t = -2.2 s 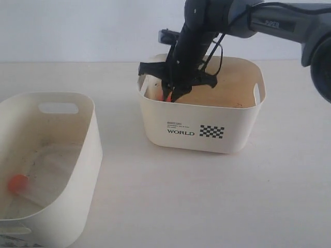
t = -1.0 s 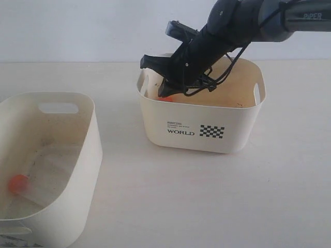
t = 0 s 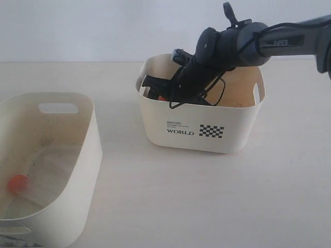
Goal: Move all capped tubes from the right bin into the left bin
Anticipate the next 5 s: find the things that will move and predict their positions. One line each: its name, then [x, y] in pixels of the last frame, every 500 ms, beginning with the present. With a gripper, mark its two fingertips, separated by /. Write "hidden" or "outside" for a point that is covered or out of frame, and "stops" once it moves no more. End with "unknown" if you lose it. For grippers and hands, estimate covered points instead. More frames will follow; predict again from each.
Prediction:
clear tube with orange cap: [165, 107] hidden hidden [146, 22] [48, 117] [17, 204] stops
orange-capped tube with white label: [31, 190] [31, 190] [31, 190] [31, 190] [34, 187] [42, 179] [39, 181] [35, 184] stops
robot's right gripper: [148, 110]/[177, 122] [154, 117]/[165, 123] [155, 88]/[168, 92] [135, 28]/[153, 31] [26, 125]/[48, 119] [9, 109]/[34, 104] [197, 60]/[197, 60] [207, 93]/[207, 93] [214, 100]/[214, 100] [211, 105]/[231, 92] [208, 113]/[234, 98]

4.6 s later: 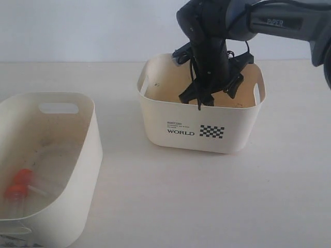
clear tube with blue cap: hidden hidden hidden hidden hidden hidden hidden [165, 76] [107, 68] [31, 146] [39, 160]
robot's right gripper: [211, 109]/[230, 96] [208, 113]/[234, 98] [204, 121]/[232, 111] [218, 128]/[244, 121] [221, 135]/[246, 126] [223, 137]/[244, 130] [198, 128]/[212, 127] [172, 84]/[187, 83] [46, 53]/[71, 53] outside/[28, 128] outside

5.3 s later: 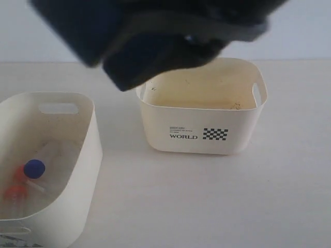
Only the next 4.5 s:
robot's right gripper: [105, 75]/[105, 75] outside outside outside outside stops

